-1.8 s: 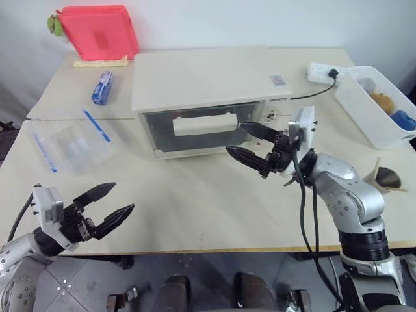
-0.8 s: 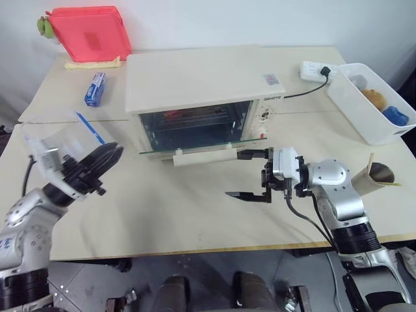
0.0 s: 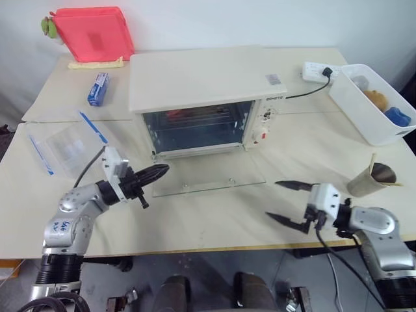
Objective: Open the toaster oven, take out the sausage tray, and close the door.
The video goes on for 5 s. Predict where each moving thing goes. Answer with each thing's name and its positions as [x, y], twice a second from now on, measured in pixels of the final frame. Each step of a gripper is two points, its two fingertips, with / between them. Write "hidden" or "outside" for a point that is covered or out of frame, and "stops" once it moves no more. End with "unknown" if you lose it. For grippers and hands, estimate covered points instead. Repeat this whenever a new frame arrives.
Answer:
white toaster oven: [204, 100] [200, 100] [195, 100] [193, 100] [189, 99] [191, 99] [204, 100] [211, 101] [210, 100] stops
glass oven door with white handle: [207, 173] [203, 177] [200, 178] [199, 178] [196, 178] [197, 177] [207, 180] [215, 186] [213, 182] [211, 177] [209, 175]
ridged metal baking tray: [194, 115] [190, 115] [186, 116] [184, 115] [184, 119] [187, 127] [201, 141] [210, 147] [209, 143] [212, 145] [213, 150]
red sausage: [181, 109] [177, 109] [173, 110] [171, 109] [170, 112] [174, 121] [187, 138] [195, 144] [195, 139] [195, 142] [197, 146]
left gripper: [168, 165]/[170, 168] [168, 181]/[170, 184] [131, 175]/[152, 188] [124, 164]/[151, 180] [133, 145]/[157, 161] [139, 134]/[161, 150] [140, 141]/[158, 152] [141, 157]/[155, 165] [150, 153]/[162, 167] [158, 130]/[172, 145] [162, 139]/[171, 149]
right gripper: [274, 183]/[265, 213] [246, 138]/[235, 170] [199, 113]/[194, 135] [186, 119]/[185, 125] [183, 125]/[182, 128] [187, 138]/[187, 140] [202, 157]/[202, 160] [212, 163]/[212, 166] [210, 157]/[210, 161] [212, 161]/[212, 164] [215, 166]/[215, 169]

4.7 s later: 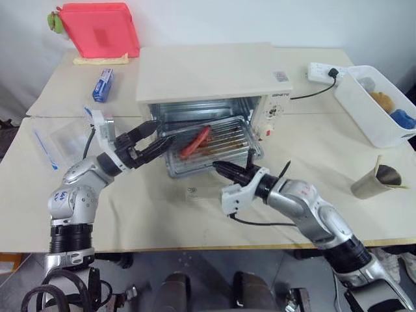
white toaster oven: [211, 97] [208, 97] [203, 97] [202, 97] [201, 97] [202, 98] [205, 98] [204, 98] [203, 97] [204, 98] [207, 98]
glass oven door with white handle: [211, 175] [208, 175] [204, 175] [203, 175] [203, 175] [203, 175] [205, 175] [203, 165] [198, 125] stops
ridged metal baking tray: [213, 146] [213, 152] [205, 155] [192, 158] [179, 161] [148, 185] [109, 198] [81, 185] [86, 187] [130, 197] [190, 205]
red sausage: [196, 142] [198, 148] [195, 153] [190, 161] [184, 169] [161, 195] [129, 209] [105, 195] [109, 197] [148, 211] [190, 222]
left gripper: [161, 121]/[176, 136] [163, 151]/[167, 157] [163, 162]/[162, 165] [155, 166]/[154, 170] [148, 170]/[147, 175] [122, 198]/[124, 204] [91, 225]/[93, 231] [70, 213]/[73, 219] [73, 215]/[76, 220] [112, 219]/[113, 225] [161, 214]/[161, 219]
right gripper: [213, 162]/[213, 166] [217, 168]/[217, 171] [221, 170]/[220, 176] [228, 169]/[227, 185] [235, 169]/[233, 193] [251, 168]/[248, 188] [256, 180]/[256, 182] [242, 171]/[242, 173] [241, 135]/[240, 139] [256, 153]/[252, 168] [285, 175]/[276, 209]

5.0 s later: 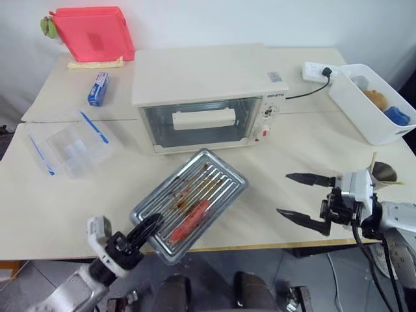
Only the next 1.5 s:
white toaster oven: [207, 98] [214, 99] stops
glass oven door with white handle: [201, 125] [207, 125] stops
ridged metal baking tray: [190, 205] [216, 203] [225, 206] [224, 202]
red sausage: [190, 222] [207, 220] [214, 222] [212, 218]
left gripper: [161, 214]/[161, 219] [186, 200]/[184, 204] [199, 193]/[196, 196] [201, 183]/[198, 187]
right gripper: [285, 175]/[276, 209] [298, 190]/[284, 222] [298, 197]/[281, 230] [292, 198]/[276, 230]

